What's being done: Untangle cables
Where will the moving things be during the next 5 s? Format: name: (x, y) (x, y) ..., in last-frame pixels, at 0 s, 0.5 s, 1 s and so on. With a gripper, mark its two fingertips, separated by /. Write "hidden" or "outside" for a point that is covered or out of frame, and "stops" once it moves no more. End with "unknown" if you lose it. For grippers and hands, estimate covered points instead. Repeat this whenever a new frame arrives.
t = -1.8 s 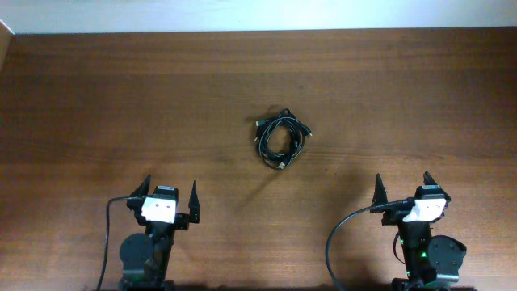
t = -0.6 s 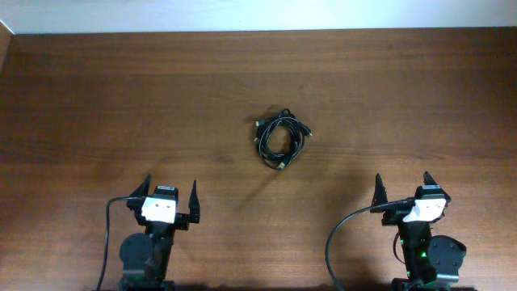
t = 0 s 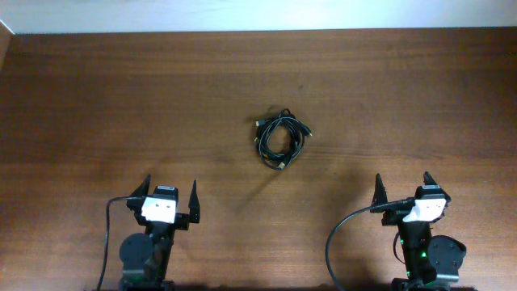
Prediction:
robot's left gripper: (149, 177)/(192, 182) (149, 177)/(192, 182) (149, 177)/(192, 182) (149, 177)/(192, 182) (166, 182)/(206, 191) (184, 167)/(222, 190) (195, 177)/(231, 199) (210, 167)/(248, 197) (214, 110)/(257, 122) (232, 94)/(272, 103) (245, 123)/(280, 133)
robot's right gripper: (380, 176)/(424, 174) (380, 176)/(424, 174) (380, 176)/(424, 174) (380, 175)/(424, 173) (369, 180)/(410, 172) (361, 178)/(401, 166) (323, 144)/(357, 126) (300, 145)/(333, 121) (305, 127)/(342, 101) (336, 118)/(382, 96) (337, 123)/(383, 100)

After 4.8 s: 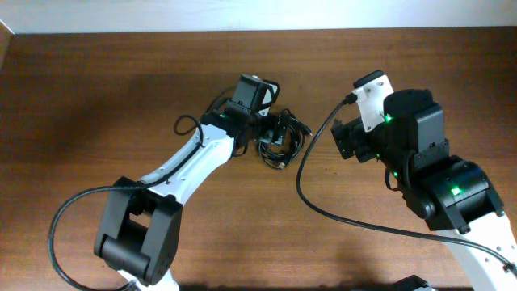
black cable bundle: (281, 138) (281, 138) (281, 138) (285, 135) (286, 108) (286, 68) (296, 70) (294, 72) (292, 72) (288, 69) (275, 60)
robot's left gripper: (249, 115)/(284, 125) (245, 119)/(281, 129) (249, 134)/(282, 143) (267, 144)/(267, 144) (269, 104)/(269, 104) (260, 76)/(261, 77) (270, 69)/(271, 69) (268, 72)/(269, 72) (268, 71)/(269, 71) (267, 70)/(268, 70) (241, 60)/(242, 61)
robot's right gripper: (337, 121)/(383, 99) (338, 125)/(383, 102) (339, 127)/(384, 104) (339, 128)/(384, 105) (339, 128)/(384, 105) (335, 128)/(378, 106) (328, 94)/(375, 72) (317, 88)/(322, 86) (310, 95)/(351, 74) (317, 91)/(317, 91) (313, 94)/(337, 80)

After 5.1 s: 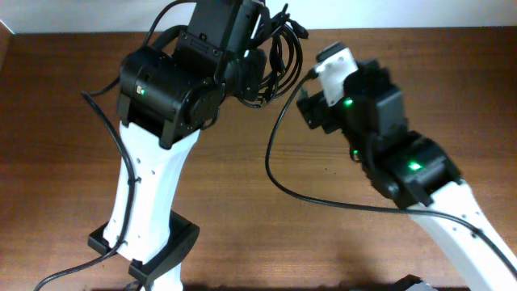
black cable bundle: (270, 57) (269, 83) (269, 101) (270, 101) (270, 101) (270, 101) (270, 100) stops
robot's left gripper: (238, 60)/(240, 61) (254, 88)/(255, 88) (245, 98)/(246, 98) (246, 98)/(247, 98) (246, 98)/(247, 99) (246, 98)/(247, 99) (246, 98)/(247, 99) (246, 98)/(248, 98) (246, 98)/(247, 98) (247, 93)/(248, 93) (251, 95)/(252, 95)
robot's right gripper: (305, 89)/(351, 64) (321, 110)/(368, 90) (324, 123)/(370, 104) (286, 144)/(321, 118) (295, 115)/(331, 96) (295, 114)/(332, 95) (287, 117)/(319, 99) (299, 109)/(300, 109) (282, 119)/(316, 99) (275, 118)/(305, 100) (292, 110)/(292, 110)

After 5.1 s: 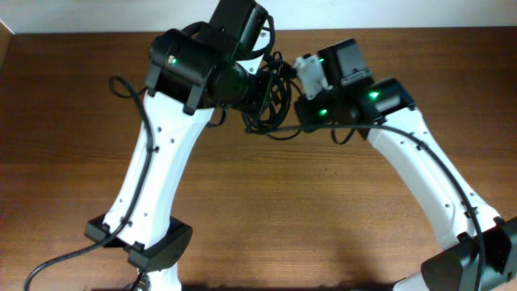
black cable bundle: (269, 96) (264, 95) (259, 94) (259, 94) (258, 93) (254, 92) (253, 92) (252, 93) (251, 94) (251, 88) (294, 114)
robot's left gripper: (250, 94)/(251, 94) (241, 90)/(242, 90) (238, 89)/(239, 89) (238, 87)/(239, 87) (238, 87)/(239, 87) (237, 87)/(238, 87) (236, 87)/(237, 87) (235, 86)/(236, 86) (234, 82)/(235, 82) (235, 79)/(236, 79) (280, 79)/(281, 79)
robot's right gripper: (299, 108)/(300, 108) (401, 94)/(401, 94) (336, 104)/(369, 99) (300, 125)/(331, 104) (283, 121)/(309, 93) (266, 114)/(294, 89) (262, 119)/(287, 98) (242, 122)/(268, 97) (246, 122)/(272, 99) (355, 91)/(388, 88) (358, 90)/(397, 79)

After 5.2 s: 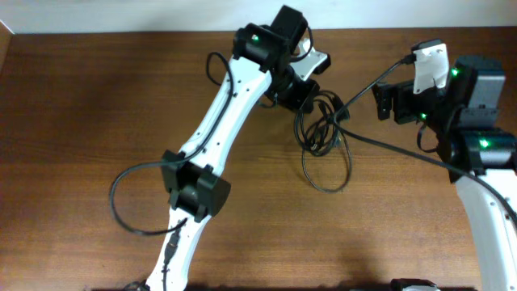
black cable bundle: (322, 134) (281, 130) (272, 129) (271, 129) (270, 129) (268, 129) (270, 130) stops
robot's left gripper: (310, 108)/(311, 108) (249, 90)/(284, 101) (249, 70)/(288, 84) (252, 71)/(292, 86) (253, 72)/(292, 86) (253, 72)/(292, 86) (256, 73)/(295, 88) (265, 75)/(304, 93) (263, 74)/(302, 92) stops
robot's right gripper: (374, 86)/(418, 74) (359, 103)/(399, 91) (308, 153)/(337, 141) (325, 158)/(332, 156) (315, 159)/(336, 151) (316, 148)/(316, 148) (349, 85)/(349, 85) (319, 142)/(354, 134) (313, 157)/(345, 151) (313, 157)/(326, 153) (318, 155)/(318, 155)

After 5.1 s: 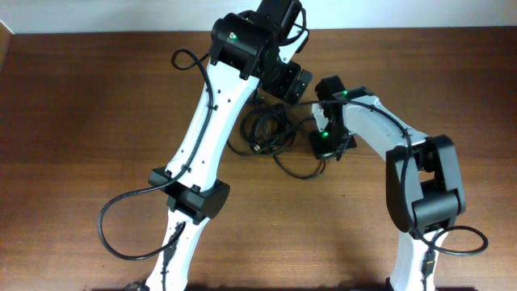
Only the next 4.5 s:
black cable bundle: (271, 133) (343, 152) (377, 158) (377, 158) (381, 162) (363, 148) (325, 110) (316, 85) (306, 78) (293, 74)
robot's left gripper: (260, 73)/(299, 92) (262, 74)/(301, 93) (299, 103)/(334, 125) (324, 114)/(357, 133) (333, 142)/(363, 163) (360, 159)/(361, 159) (286, 67)/(286, 67) (283, 70)/(284, 70) (275, 58)/(275, 58) (276, 60)/(277, 60)
robot's right gripper: (323, 156)/(324, 156) (365, 96)/(366, 96) (369, 100)/(418, 93) (369, 101)/(419, 93) (370, 103)/(420, 96) (374, 106)/(425, 97) (366, 105)/(415, 97) (322, 121)/(363, 108) (312, 122)/(352, 107) (291, 130)/(330, 110)

